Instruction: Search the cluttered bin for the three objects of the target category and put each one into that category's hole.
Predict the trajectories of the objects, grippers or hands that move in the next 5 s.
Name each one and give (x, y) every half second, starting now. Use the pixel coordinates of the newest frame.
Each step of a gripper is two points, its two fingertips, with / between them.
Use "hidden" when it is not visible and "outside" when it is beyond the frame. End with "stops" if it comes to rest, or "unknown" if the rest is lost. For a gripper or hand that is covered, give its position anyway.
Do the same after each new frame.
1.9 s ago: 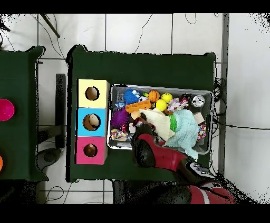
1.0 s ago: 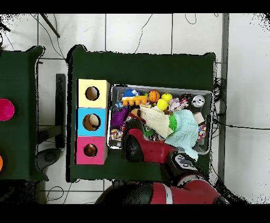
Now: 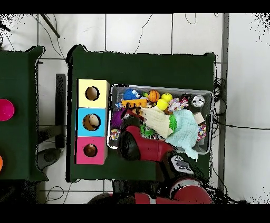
purple spiky ball: (119, 118) (120, 118) (120, 117) (121, 117) (121, 117) (121, 116) (122, 115) (122, 117) (122, 116) (123, 113) (125, 112)
gripper: (132, 104)/(139, 108) (133, 108)/(140, 112) (133, 115)/(139, 119) (127, 117)/(133, 122) (119, 119)/(125, 124) (119, 120)/(124, 125) (121, 116)/(126, 121) (120, 123)/(120, 123) (122, 121)/(122, 121) (122, 114)/(122, 114) (129, 115)/(129, 115)

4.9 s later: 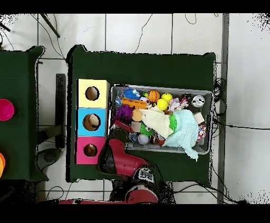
purple spiky ball: (125, 112) (130, 113) (134, 111) (149, 106) (157, 107) (159, 107) (160, 108) (159, 110) (155, 112) (152, 111) (149, 107)
long orange building block: (134, 104) (135, 104) (138, 101) (142, 83) (139, 72) stops
cream cloth: (157, 121) (157, 121) (158, 121) (160, 122) (161, 123) (162, 123) (163, 124) (163, 124) (162, 124) (160, 123) (159, 122)
gripper: (128, 115)/(128, 115) (136, 116)/(136, 116) (143, 114)/(143, 114) (154, 110)/(154, 110) (159, 111)/(159, 111) (162, 112)/(162, 112) (164, 112)/(164, 112) (163, 114)/(163, 114) (157, 119)/(157, 119) (151, 116)/(157, 122) (146, 115)/(152, 121)

